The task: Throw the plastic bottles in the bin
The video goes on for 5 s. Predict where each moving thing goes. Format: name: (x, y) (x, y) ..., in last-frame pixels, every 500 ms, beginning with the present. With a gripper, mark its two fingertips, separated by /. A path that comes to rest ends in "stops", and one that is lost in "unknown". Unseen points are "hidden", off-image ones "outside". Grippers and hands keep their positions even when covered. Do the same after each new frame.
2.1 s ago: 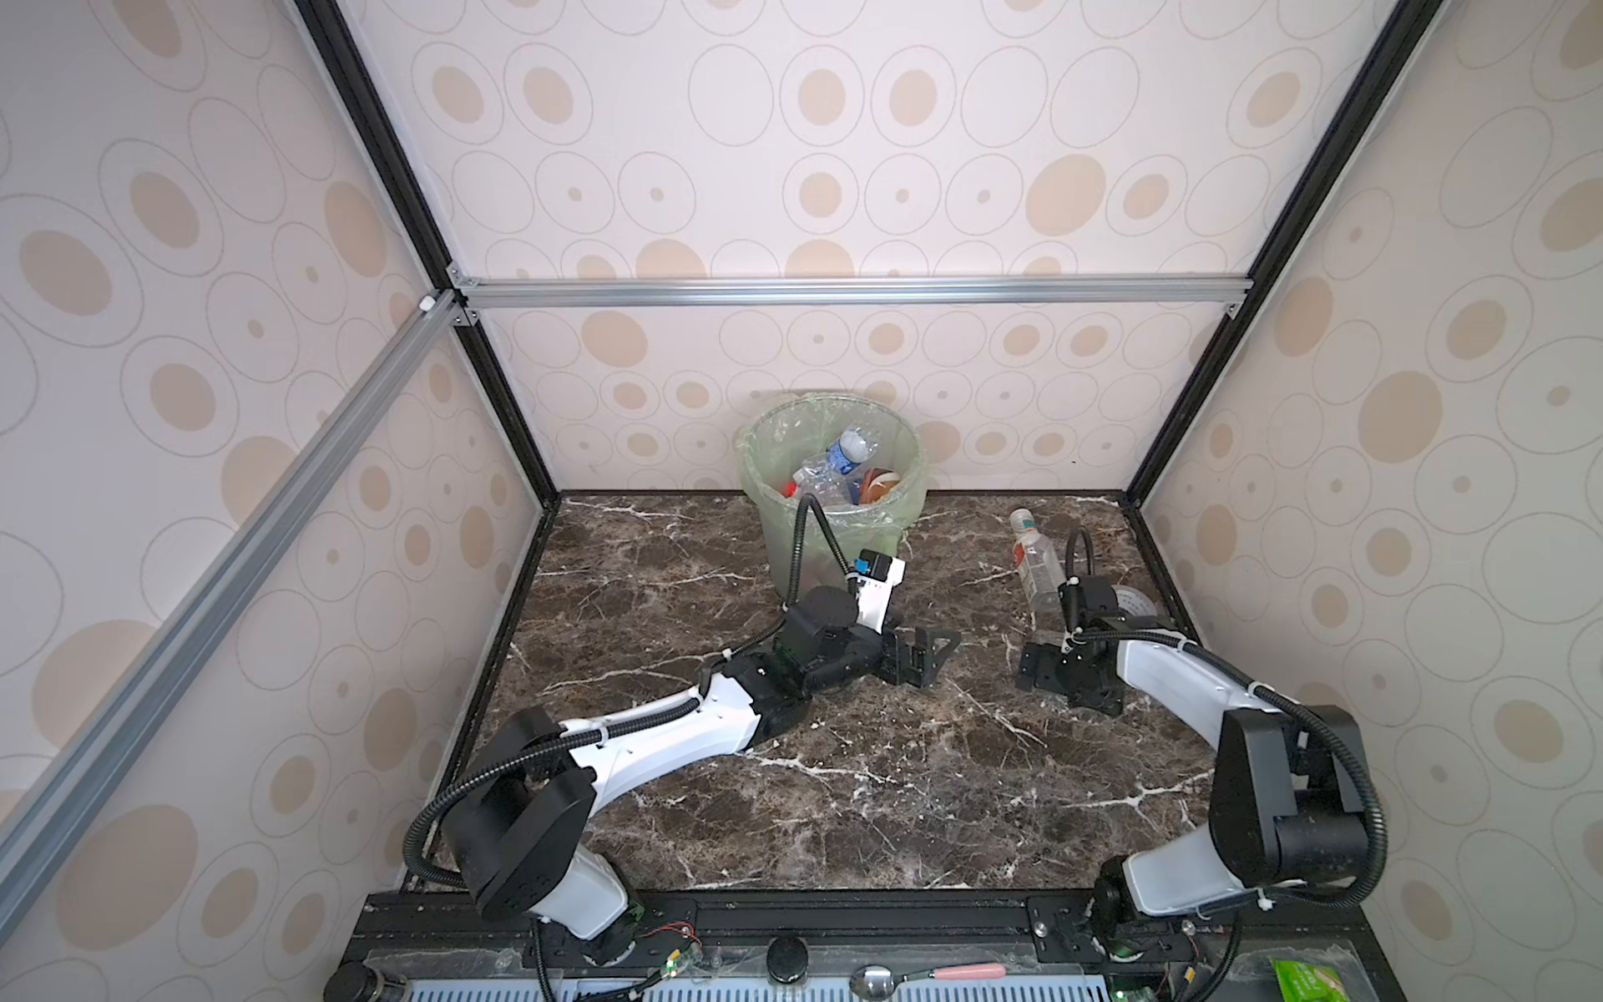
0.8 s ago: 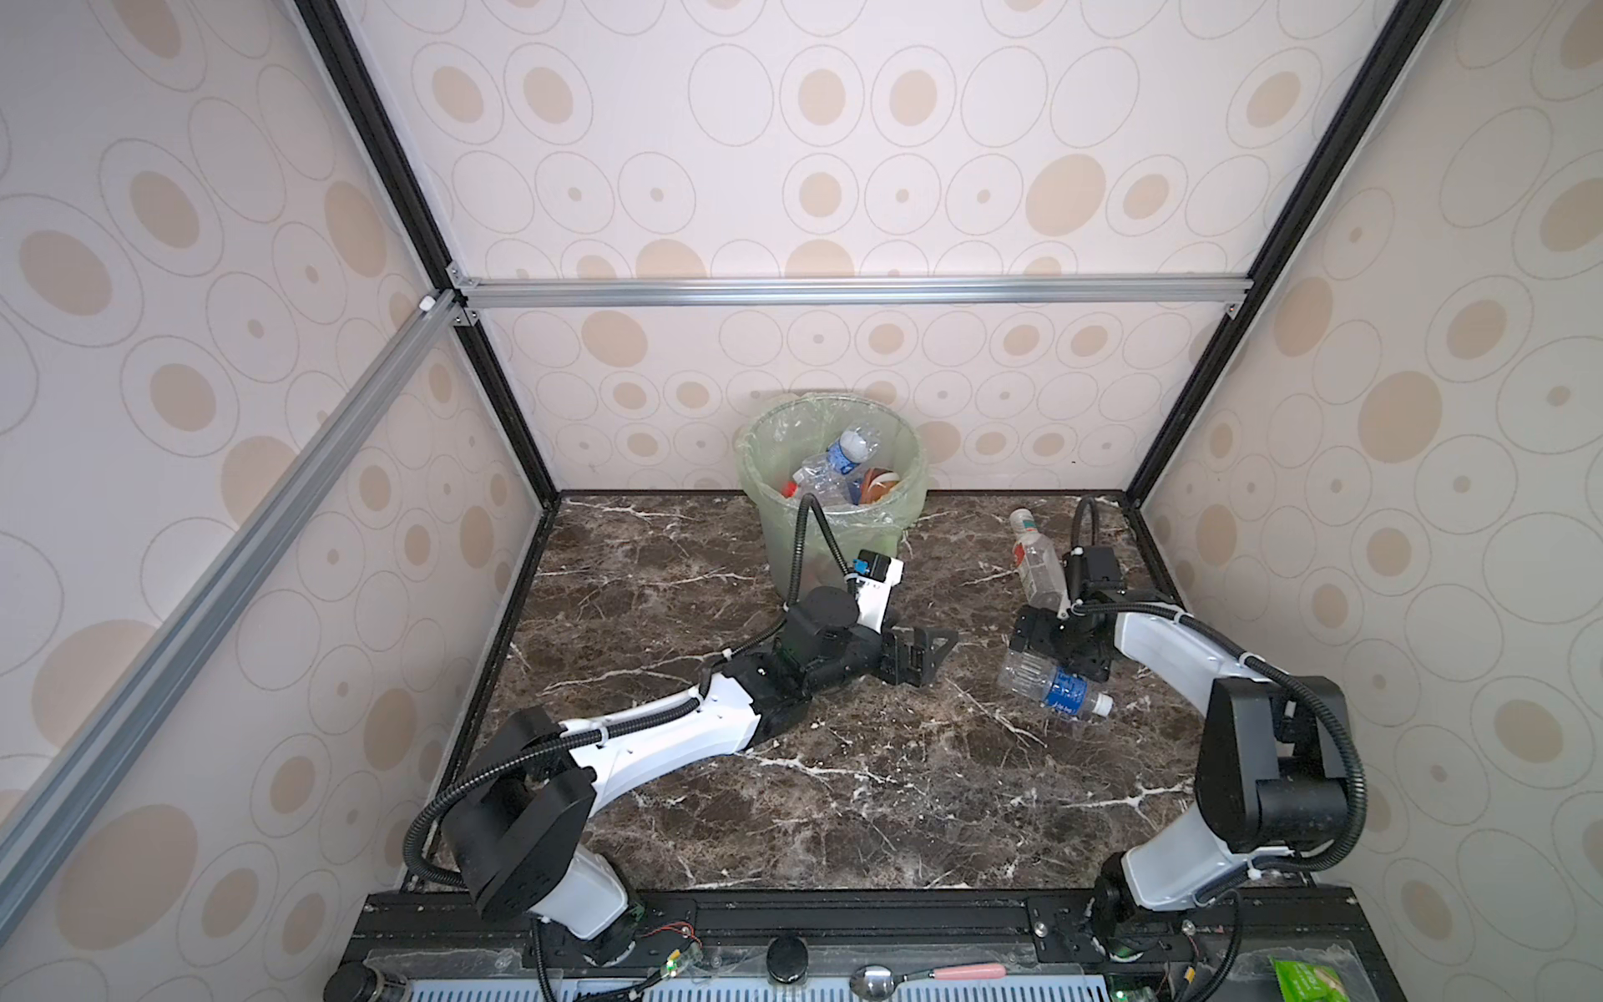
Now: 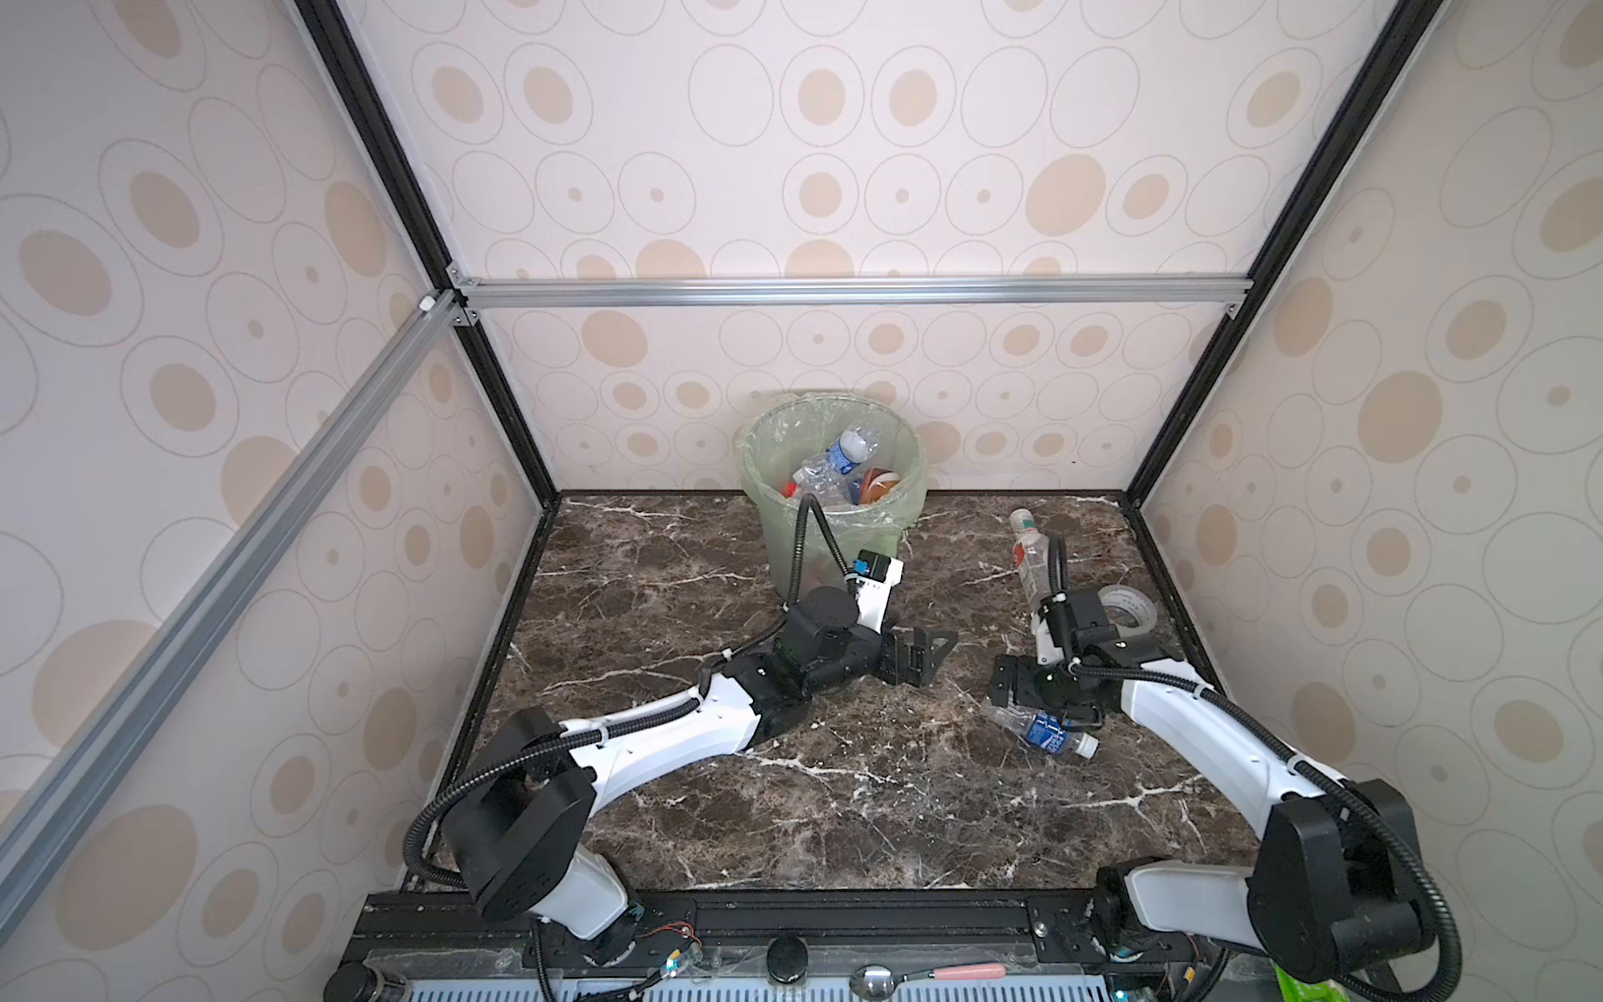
blue-label plastic bottle: (1037, 726) (1024, 737) (1018, 755) (1015, 759) (1008, 748) (996, 694) (968, 460) (990, 320) (904, 383) (799, 476) (789, 474)
robot's left gripper: (903, 618)/(957, 639) (902, 618)/(956, 639) (902, 618)/(956, 639) (903, 618)/(957, 639) (904, 619)/(957, 640) (897, 622)/(953, 642) (832, 550)/(888, 559) (754, 520)/(809, 516) (752, 528)/(806, 525) (751, 540)/(804, 535) (756, 539)/(811, 537)
robot's right gripper: (989, 686)/(1050, 699) (977, 700)/(1039, 704) (974, 704)/(1036, 708) (979, 704)/(1042, 710) (977, 734)/(1024, 740) (970, 674)/(1002, 678) (947, 416)/(979, 422) (979, 285)/(1015, 292) (821, 372)/(867, 376) (841, 348)/(901, 351) (943, 396)/(1007, 401)

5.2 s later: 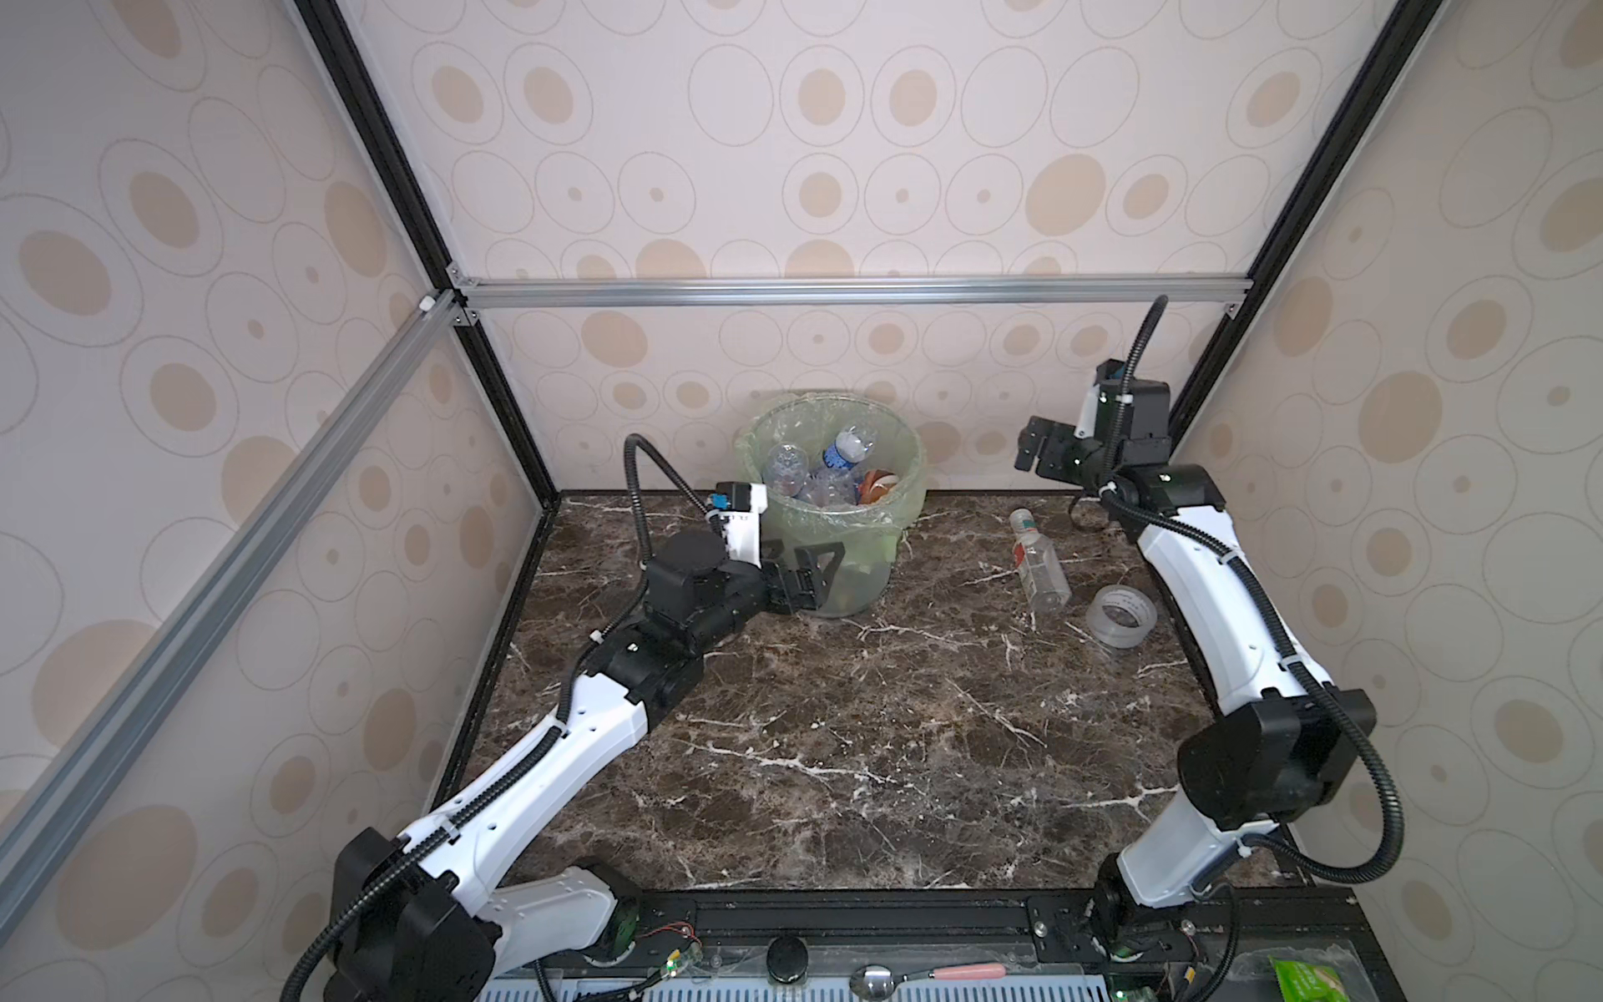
clear red-label plastic bottle: (1037, 561) (1037, 561) (1037, 561) (1032, 561) (1004, 581) (965, 636) (967, 649) (969, 631) (969, 496) (976, 364) (939, 345)
robot's left gripper: (787, 545)/(844, 550) (891, 581)/(951, 603) (900, 584)/(961, 607) (901, 585)/(963, 606) (893, 584)/(955, 606) (827, 572)/(889, 586) (821, 579)/(882, 592) (813, 574)/(873, 585) (798, 565)/(858, 572) (766, 533)/(826, 534) (740, 530)/(798, 527)
robot's right gripper: (1024, 430)/(1088, 444) (1044, 520)/(1105, 530) (1024, 544)/(1081, 548) (1014, 565)/(1056, 568) (990, 588)/(1015, 588) (945, 658)/(976, 655) (931, 646)/(982, 642) (943, 681)/(980, 674) (941, 577)/(975, 572) (927, 370)/(964, 368) (969, 278)/(1011, 279)

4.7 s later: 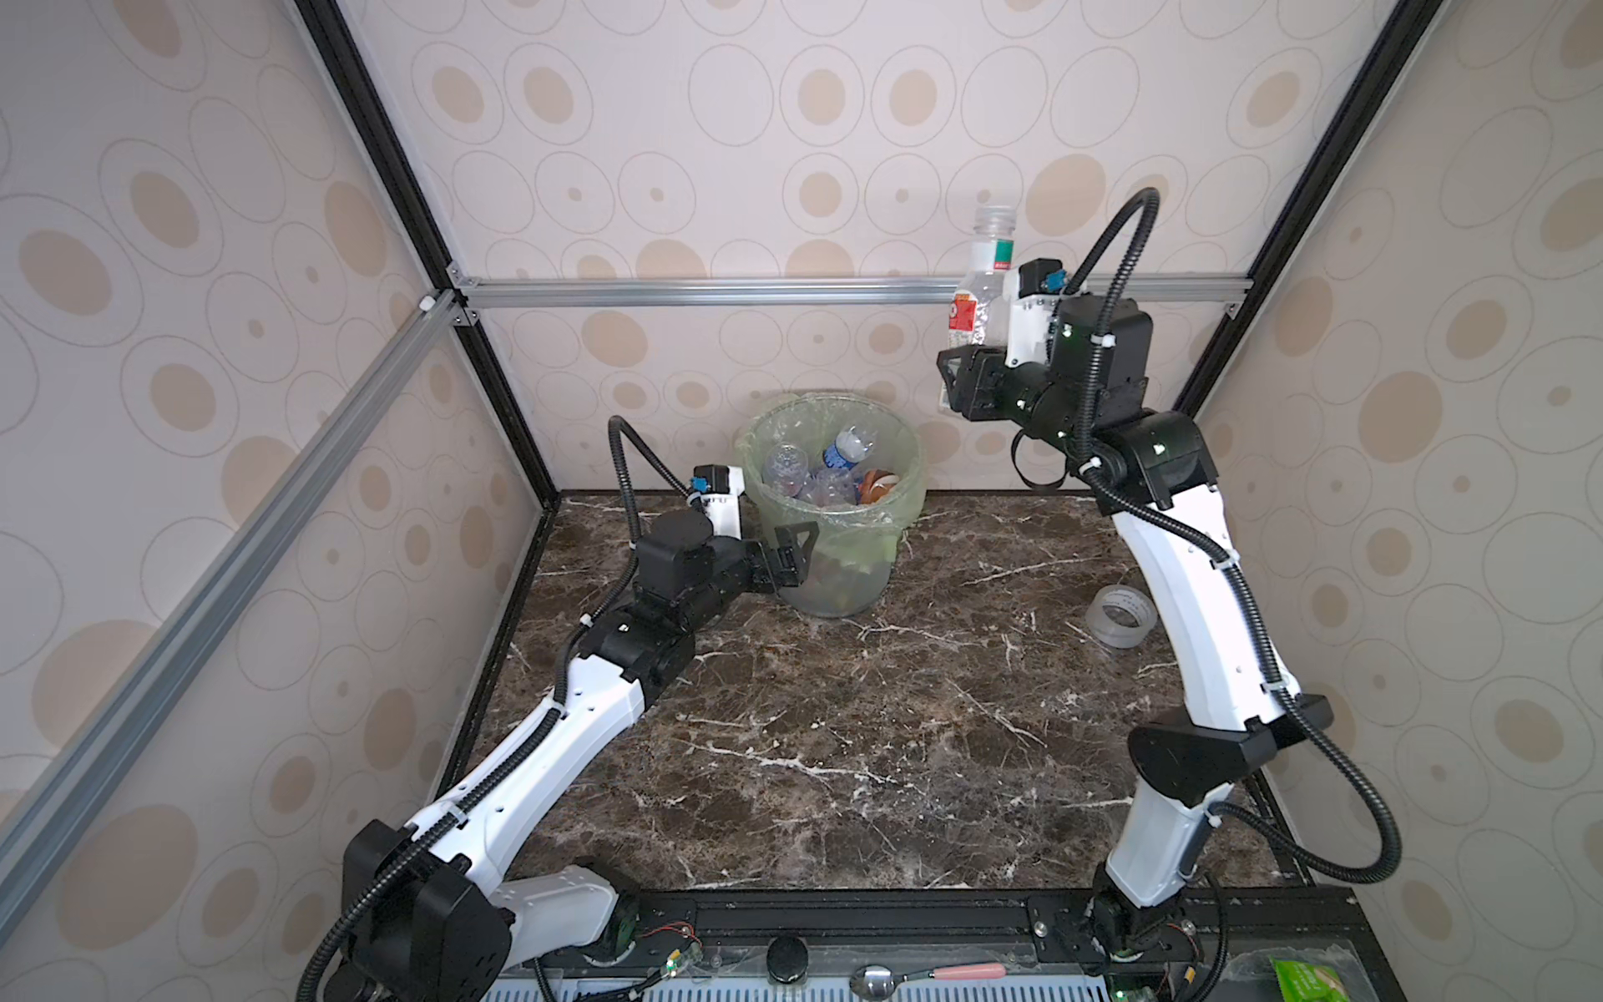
clear red-label plastic bottle: (982, 303) (902, 381) (822, 458) stops
robot's left gripper: (753, 528)/(813, 527) (738, 536)/(796, 532) (735, 546)/(793, 542) (723, 544)/(783, 540) (634, 535)/(705, 525) (571, 619)/(640, 601) (566, 629)/(632, 611) (591, 634)/(655, 623) stops
robot's right gripper: (941, 351)/(980, 350) (893, 329)/(935, 329) (846, 382)/(907, 379) (886, 374)/(954, 367) (1070, 531)/(1145, 544) (1072, 640)/(1141, 655) (1068, 634)/(1135, 651) (1049, 623)/(1115, 635) (1027, 629)/(1090, 633) stops

